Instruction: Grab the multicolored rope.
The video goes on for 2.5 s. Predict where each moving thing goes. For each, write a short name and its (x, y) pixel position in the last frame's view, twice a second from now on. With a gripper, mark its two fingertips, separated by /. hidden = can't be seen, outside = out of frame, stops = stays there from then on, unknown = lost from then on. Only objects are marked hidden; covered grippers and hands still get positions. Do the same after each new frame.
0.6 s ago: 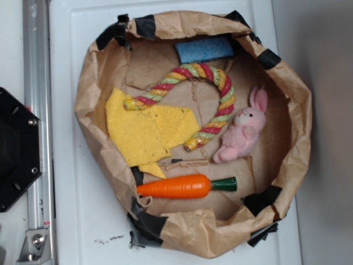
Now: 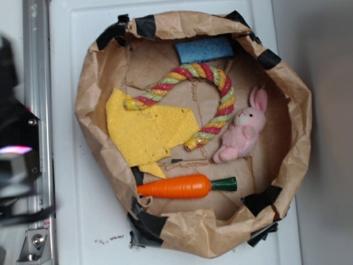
multicolored rope: (186, 102) (186, 102) (186, 102) (186, 99) (185, 88) (185, 73)
pink plush bunny: (244, 128) (244, 128) (244, 128) (246, 128) (254, 129) (252, 126)
black robot gripper: outside (187, 142)/(171, 101) (224, 139)/(202, 107) (230, 131)/(209, 106) (216, 106)/(207, 92) (199, 84)/(191, 71)

